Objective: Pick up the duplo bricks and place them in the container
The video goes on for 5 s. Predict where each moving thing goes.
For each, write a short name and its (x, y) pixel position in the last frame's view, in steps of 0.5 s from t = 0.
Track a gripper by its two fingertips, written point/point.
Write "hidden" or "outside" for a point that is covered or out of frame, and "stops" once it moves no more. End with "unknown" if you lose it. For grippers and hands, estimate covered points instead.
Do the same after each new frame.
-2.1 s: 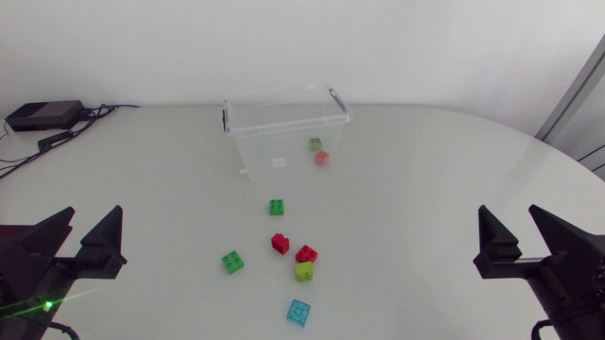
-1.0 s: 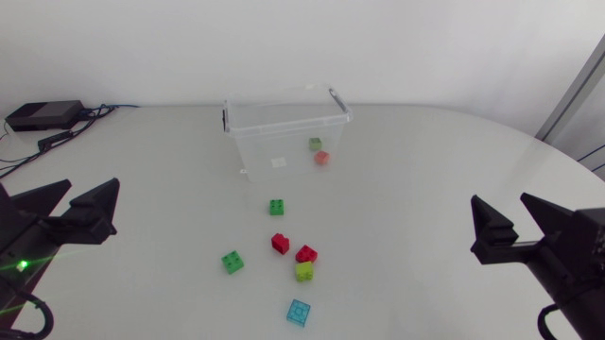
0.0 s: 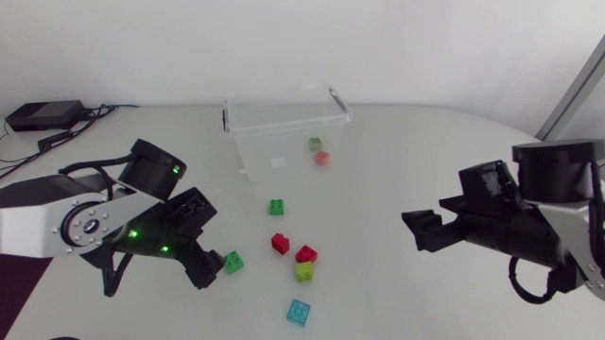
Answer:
green duplo brick: (233, 262) (233, 262) (233, 262) (228, 251) (209, 230) (199, 222) (194, 220) (190, 218) (190, 218) (196, 213) (199, 185)
red duplo brick: (306, 255) (306, 255) (306, 255) (306, 255) (306, 255) (306, 254) (307, 253) (308, 252) hidden (322, 173) (322, 138)
lime duplo brick: (303, 271) (303, 271) (303, 271) (303, 271) (303, 271) (294, 281) (288, 286) stops
robot's left gripper: (201, 237)/(224, 269) (212, 242)/(227, 277) (223, 254)/(234, 283) (234, 255)/(239, 268) (212, 230)/(217, 242) (201, 220)/(207, 232) (198, 217)/(204, 229) (195, 217)/(201, 229) (194, 217)/(200, 229) (200, 216)/(206, 228) (203, 184)/(210, 195)
robot's right gripper: (399, 222)/(438, 208) (377, 256)/(406, 224) (357, 259)/(383, 225) (335, 271)/(356, 236) (318, 269)/(339, 235) (300, 282)/(320, 246) (303, 270)/(323, 241) (306, 273)/(319, 254) (309, 262)/(318, 252) (321, 182)/(332, 174) (325, 127)/(337, 121)

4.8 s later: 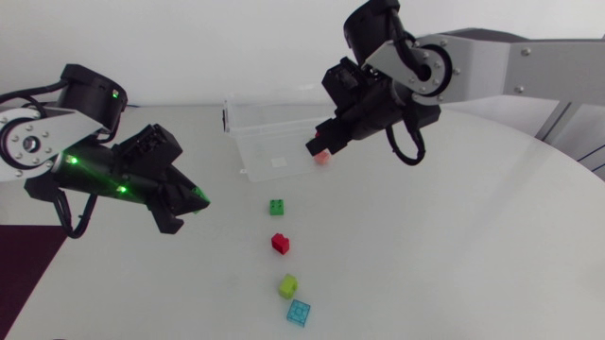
green duplo brick: (197, 199) (203, 164) (209, 149) (214, 135) (218, 121) (224, 111) (244, 99) (255, 131) (262, 166) (262, 166) hidden
red duplo brick: (322, 138) hidden hidden hidden (324, 127) (309, 156) stops
robot's left gripper: (201, 199)/(208, 211) (208, 164)/(216, 175) (216, 138)/(225, 147) (217, 123)/(226, 131) (219, 120)/(228, 128) (223, 106)/(233, 113) (242, 92)/(251, 97) (251, 94)/(271, 106) (245, 99)/(270, 119) (256, 169)/(269, 200) (267, 204)/(274, 231)
robot's right gripper: (322, 147)/(334, 140) (324, 124)/(336, 118) (322, 112)/(333, 107) (319, 106)/(331, 101) (313, 104)/(337, 95) (314, 105)/(348, 91) (332, 125)/(370, 108) (341, 153)/(379, 134) (334, 183)/(370, 159) (335, 210)/(368, 181) (324, 233)/(353, 201)

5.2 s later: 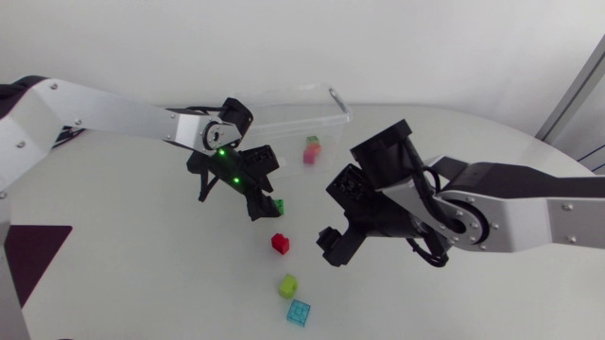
green duplo brick: hidden hidden hidden (262, 166) (262, 166) (262, 166) (270, 165) (293, 166) stops
green duplo brick: (277, 207) (277, 207) (270, 190) (258, 161) (242, 122) (245, 95) (253, 157) (271, 148) stops
red duplo brick: (280, 244) (280, 244) (280, 244) (280, 244) (280, 244) hidden (281, 221) (303, 171) (309, 141) (307, 119) (305, 97)
robot's left gripper: (272, 195)/(279, 221) (275, 198)/(280, 220) (271, 210)/(273, 220) (255, 163)/(258, 174) (238, 124)/(244, 133) (242, 99)/(248, 106) (238, 96)/(255, 111) (226, 94)/(248, 113) (233, 156)/(249, 187) (259, 199)/(268, 238) (261, 223)/(265, 262)
robot's right gripper: (320, 241)/(348, 208) (311, 243)/(338, 209) (302, 245)/(327, 212) (287, 253)/(311, 221) (279, 254)/(301, 224) (282, 252)/(294, 236) (285, 233)/(291, 225) (309, 187)/(316, 181) (314, 135)/(321, 130) (313, 108)/(321, 104) (306, 108)/(313, 104)

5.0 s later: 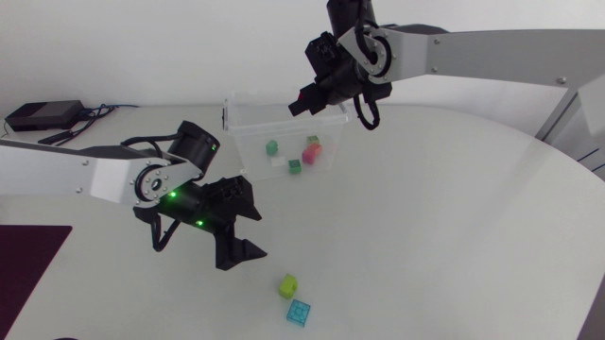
red duplo brick: (305, 97) (313, 110) (305, 128) (297, 145) stops
lime duplo brick: (288, 286) (288, 286) (288, 286) (288, 286) (288, 285) (283, 281) (251, 227) (231, 210) (213, 198) (208, 174) (200, 161)
robot's left gripper: (261, 223)/(265, 262) (271, 234)/(272, 275) (276, 255)/(270, 300) (288, 262)/(273, 307) (295, 273)/(282, 308) (285, 281)/(280, 296) (254, 227)/(251, 242) (233, 208)/(233, 223) (215, 199)/(216, 213) (209, 167)/(213, 180) (201, 164)/(205, 176)
robot's right gripper: (306, 108)/(313, 104) (306, 109)/(321, 101) (302, 111)/(332, 95) (310, 138)/(342, 119) (319, 167)/(351, 146) (314, 216)/(345, 186) (301, 264)/(327, 227) (302, 308)/(323, 265) (298, 336)/(315, 289) (299, 331)/(314, 290) (300, 328)/(310, 302)

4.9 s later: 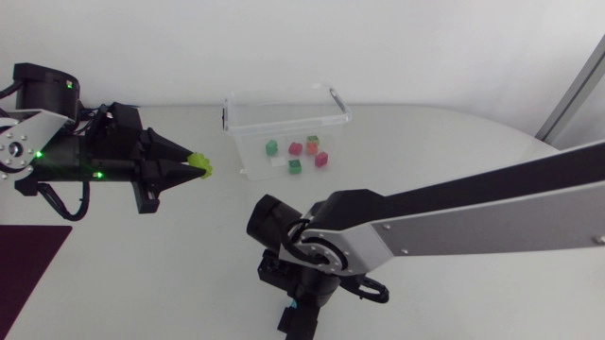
green duplo brick: (295, 166) (295, 166) (295, 166) (294, 165) (294, 165) (294, 165) (294, 165) (288, 165) (284, 165) stops
red duplo brick: (320, 160) (320, 160) (320, 160) (320, 160) (320, 160) (320, 160) (320, 160) (308, 160) stops
lime duplo brick: (199, 165) (202, 144) (237, 105) (257, 149) (264, 162) stops
translucent blue duplo brick: (299, 310) hidden hidden (322, 185) (314, 142) (310, 106) hidden (320, 158) stops
robot's left gripper: (201, 163)/(206, 176) (205, 141)/(210, 153) (238, 104)/(244, 113) (248, 93)/(264, 108) (234, 84)/(258, 107) (202, 111)/(230, 135) (166, 118)/(199, 144) (133, 119)/(172, 147) (105, 126)/(151, 154) (89, 148)/(141, 173) (64, 153)/(124, 171)
robot's right gripper: (298, 330)/(310, 297) (307, 313)/(313, 298) (320, 251)/(328, 239) (322, 213)/(332, 203) (313, 145)/(324, 137) (309, 116)/(320, 109) (309, 112)/(320, 107) (309, 101)/(338, 87) (343, 92)/(383, 75) (397, 116)/(445, 101) (445, 136)/(501, 122)

